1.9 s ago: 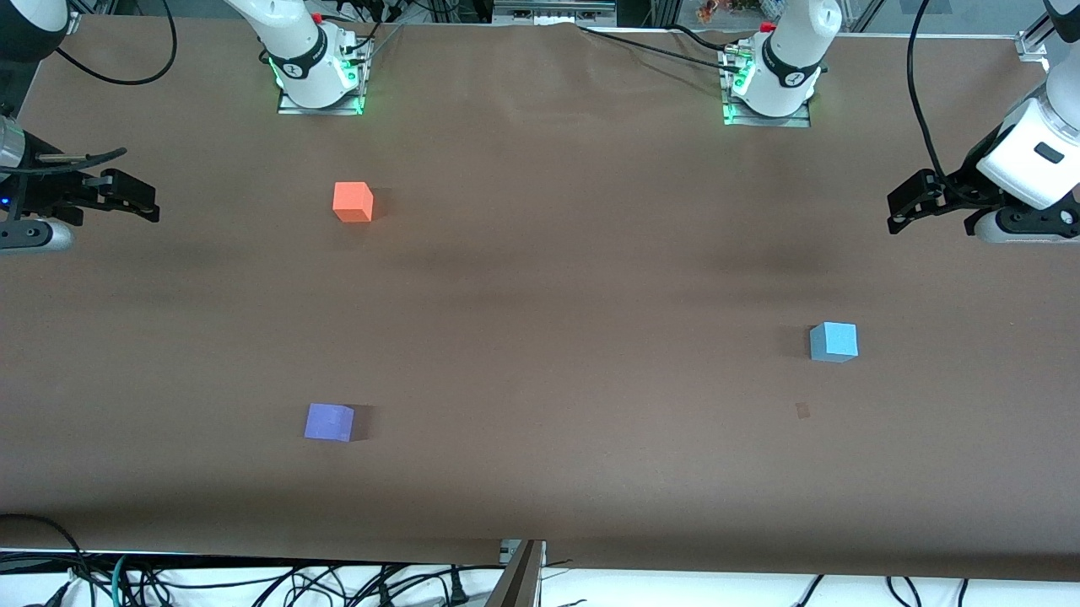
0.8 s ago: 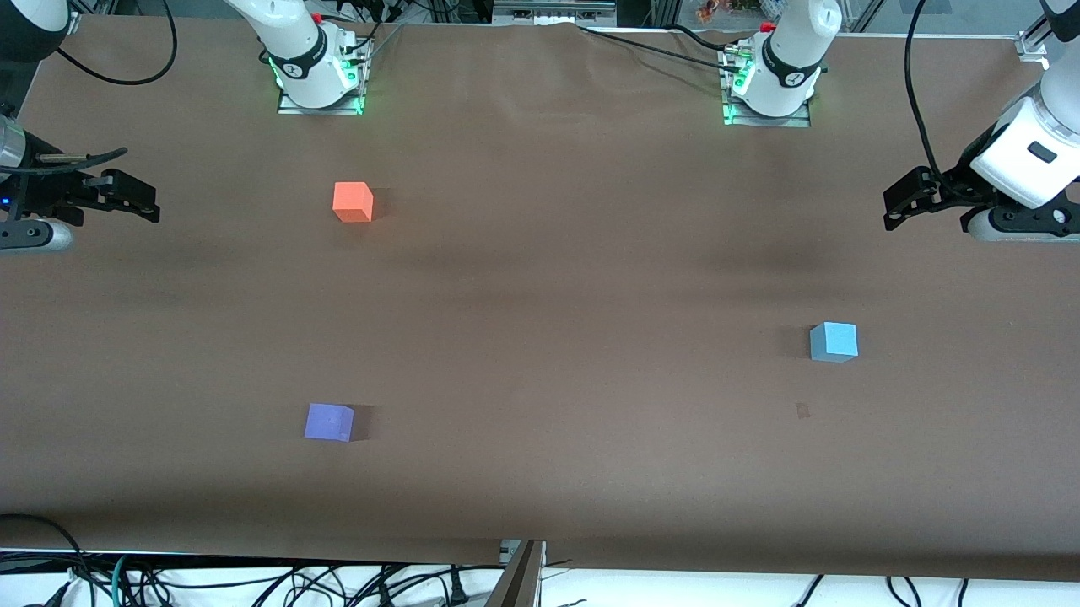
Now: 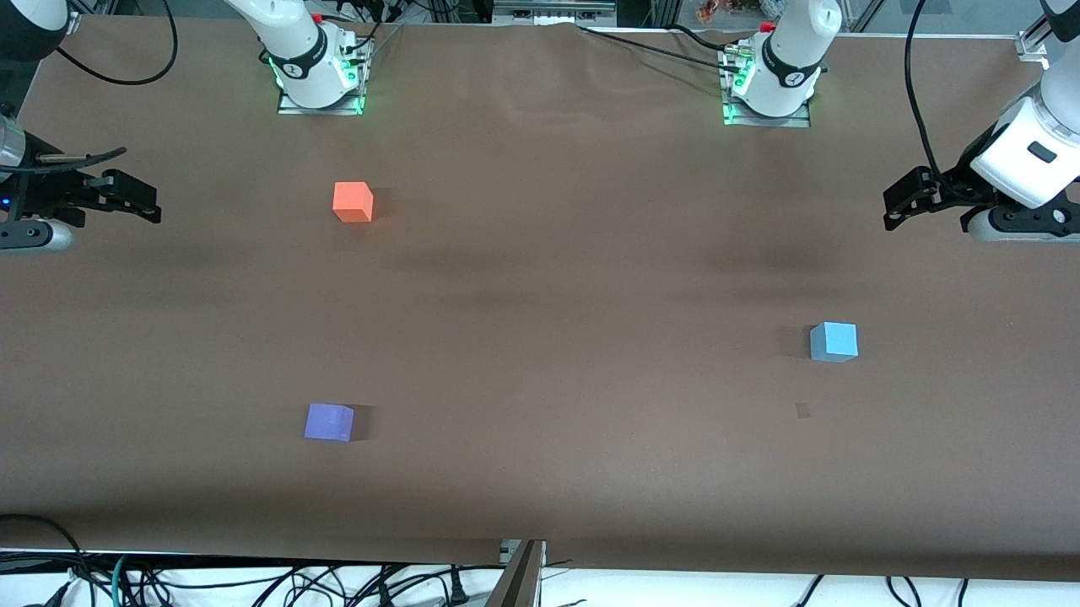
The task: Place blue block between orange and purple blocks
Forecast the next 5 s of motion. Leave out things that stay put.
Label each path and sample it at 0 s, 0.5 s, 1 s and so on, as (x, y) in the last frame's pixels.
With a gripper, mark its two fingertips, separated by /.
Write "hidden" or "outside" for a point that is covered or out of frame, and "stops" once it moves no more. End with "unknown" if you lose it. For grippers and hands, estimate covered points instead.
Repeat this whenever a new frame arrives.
light blue block: (834, 342) (834, 342) (834, 342) (834, 342) (834, 342) (834, 342) (827, 346) (813, 352) (694, 338) (541, 326) (536, 328)
robot's left gripper: (890, 223)/(960, 224) (891, 223)/(961, 224) (898, 232)/(969, 232) (905, 245)/(974, 244) (882, 280)/(940, 278) (833, 316)/(879, 313) (812, 339)/(857, 341) (817, 351)/(845, 353) (698, 346)/(726, 347) (529, 327)/(554, 320) (531, 345)/(574, 331)
robot's right gripper: (87, 221)/(156, 217) (87, 221)/(157, 217) (88, 221)/(157, 217) (88, 222)/(157, 218) (87, 223)/(157, 219) (86, 223)/(156, 219) (86, 223)/(155, 219) (83, 224)/(152, 221) (79, 230)/(149, 227) (88, 254)/(161, 249) (137, 275)/(203, 267)

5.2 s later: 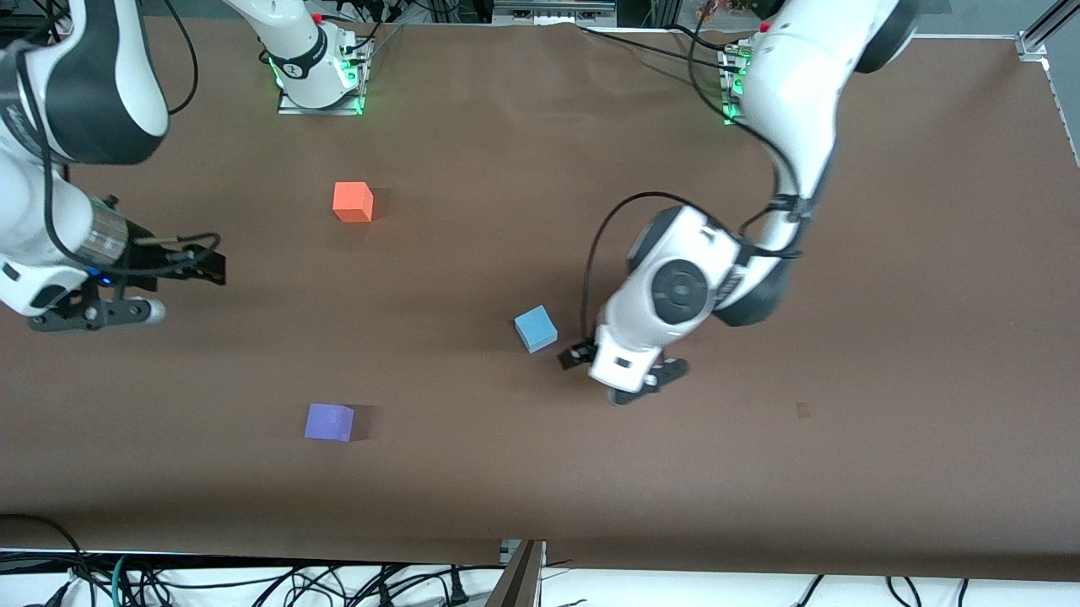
light blue block: (535, 329) (535, 329) (536, 329) (536, 330) (537, 330) (537, 331) (537, 334) (534, 336) (527, 340) (521, 345) (426, 351)
robot's left gripper: (573, 360)/(617, 340) (736, 349)/(787, 329) (839, 251)/(896, 232) (868, 228)/(924, 208) (888, 254)/(947, 238) (873, 245)/(937, 242) (883, 214)/(949, 212) (910, 207)/(981, 204) (910, 206)/(982, 202) (905, 209)/(976, 206) (898, 209)/(969, 205)
robot's right gripper: (159, 286)/(222, 280) (302, 300)/(359, 290) (413, 334)/(463, 316) (495, 339)/(539, 316) (528, 327)/(568, 304) (526, 332)/(566, 309) (527, 337)/(567, 313) (524, 338)/(562, 314) (524, 336)/(561, 314) (520, 345)/(544, 331) (400, 358)/(431, 351)

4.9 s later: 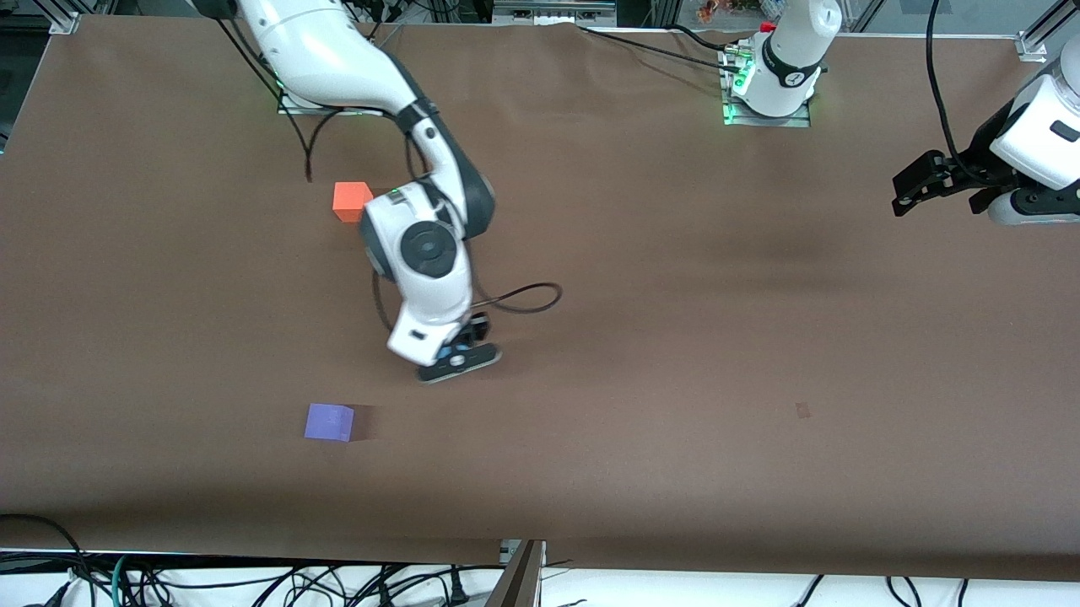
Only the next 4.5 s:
light blue block: (451, 349) (351, 356) (324, 321) (327, 320) (333, 319) (340, 317) stops
robot's right gripper: (432, 358)/(461, 349) (332, 347)/(364, 346) (304, 315)/(333, 317) (313, 317)/(342, 319) (319, 316)/(347, 316) (325, 315)/(355, 315) (311, 317)/(359, 316) (253, 291)/(313, 289) (189, 258)/(254, 256) (132, 226)/(205, 223)

